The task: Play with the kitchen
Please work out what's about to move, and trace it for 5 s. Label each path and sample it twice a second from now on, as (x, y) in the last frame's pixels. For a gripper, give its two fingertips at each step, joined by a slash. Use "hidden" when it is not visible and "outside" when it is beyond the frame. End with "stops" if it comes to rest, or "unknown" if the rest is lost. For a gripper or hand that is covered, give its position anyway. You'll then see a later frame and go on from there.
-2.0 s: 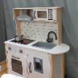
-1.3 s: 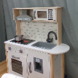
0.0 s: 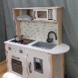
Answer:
gripper: outside outside outside outside outside outside/(2, 30) outside/(5, 25) (5, 21)/(10, 22) (10, 20)/(15, 20) (15, 19)/(21, 20) (21, 19)/(27, 20)

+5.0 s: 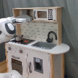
gripper: (21, 19)/(27, 20) (26, 20)/(32, 20) (30, 19)/(35, 19) (31, 18)/(37, 18) (33, 17)/(38, 18) (33, 18)/(39, 18) (33, 18)/(38, 18) (33, 17)/(38, 17) (35, 17)/(35, 17) (35, 17)/(35, 17) (34, 17)/(34, 17)

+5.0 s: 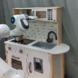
gripper: (34, 17)/(34, 17) (33, 18)/(33, 18) (32, 18)/(32, 18) (32, 18)/(32, 18) (29, 17)/(35, 18) (26, 13)/(33, 14) (23, 8)/(29, 9) (19, 6)/(26, 8) (16, 5)/(22, 8) (13, 5)/(20, 7) (12, 4)/(18, 7)

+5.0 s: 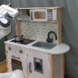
gripper: (12, 4)/(18, 7) (12, 5)/(18, 8) (13, 6)/(19, 10) (14, 6)/(20, 11) (14, 6)/(20, 11) (14, 5)/(19, 11) (13, 6)/(18, 12) (13, 6)/(17, 13) (14, 7)/(17, 14) (16, 9)/(20, 17) (19, 12)/(22, 19)

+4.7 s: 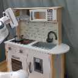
gripper: (17, 10)/(20, 18) (20, 12)/(23, 19) (22, 13)/(25, 19) (24, 16)/(24, 16) (25, 15)/(25, 15) (31, 16)/(31, 16) (35, 16)/(35, 16) (36, 15)/(36, 15) (35, 17)/(35, 17) (35, 18)/(35, 18) (36, 18)/(36, 18)

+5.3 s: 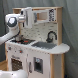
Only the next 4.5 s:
gripper: (37, 18)/(37, 18) (38, 18)/(38, 18) (37, 14)/(37, 22) (30, 14)/(31, 22) (22, 14)/(24, 22) (15, 15)/(18, 23) (9, 18)/(13, 25) (7, 23)/(10, 29) (6, 28)/(10, 34) (7, 33)/(11, 39)

